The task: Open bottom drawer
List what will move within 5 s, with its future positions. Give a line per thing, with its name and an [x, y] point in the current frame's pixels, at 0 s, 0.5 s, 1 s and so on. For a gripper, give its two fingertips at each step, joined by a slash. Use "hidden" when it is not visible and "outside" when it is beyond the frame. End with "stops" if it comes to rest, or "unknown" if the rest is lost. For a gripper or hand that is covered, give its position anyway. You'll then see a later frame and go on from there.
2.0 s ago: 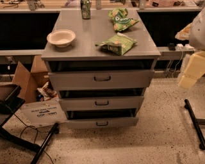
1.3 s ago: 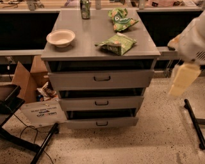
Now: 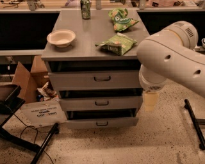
robot gripper with yellow fingers: [149, 111]/[147, 69] [141, 119]/[142, 80] [135, 127]/[137, 94] [129, 126]/[132, 97] [126, 127]/[128, 102] [125, 129]/[127, 104] [125, 133]/[125, 110] [125, 136]/[125, 114] [123, 135]/[123, 116] [124, 134]/[125, 119] [130, 136]/[130, 125]

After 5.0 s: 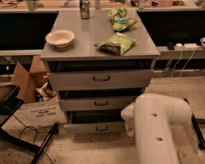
grey drawer with black handle: [102, 121] [102, 122] [102, 122] [102, 122] [102, 122] [102, 122] [102, 122] [102, 123] [102, 123] [102, 127] [102, 128]
robot gripper with yellow fingers: [130, 136]/[130, 125] [140, 146]/[140, 140] [134, 143]/[134, 135] [125, 141]/[126, 128] [120, 141]/[121, 123] [119, 141]/[119, 121] [121, 143]/[122, 124] [121, 142]/[122, 125] [122, 139]/[123, 128] [124, 142]/[125, 135] [125, 143]/[126, 138]

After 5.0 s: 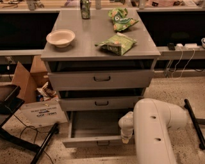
grey drawer with black handle: [102, 128] [103, 130] [103, 130] [103, 131] [102, 131] stops
robot gripper with yellow fingers: [125, 143]/[126, 138] [126, 146]/[127, 140] [127, 147]/[127, 141] [127, 149]/[127, 143] [127, 150]/[127, 144] [126, 152]/[127, 143] [126, 156]/[127, 140] [127, 163]/[130, 143] outside outside outside

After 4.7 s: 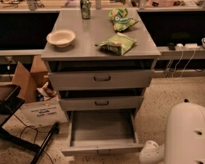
grey drawer with black handle: [102, 133] [102, 133] [102, 133] [102, 133] [102, 133] [103, 134] [103, 135] [103, 136] [103, 138] stops
robot gripper with yellow fingers: outside outside outside [128, 163]/[128, 150] [126, 163]/[126, 143] [130, 161]/[130, 146] [134, 158]/[134, 148] [136, 158]/[137, 152] [137, 160]/[138, 155] [138, 162]/[139, 156] [138, 163]/[138, 157]

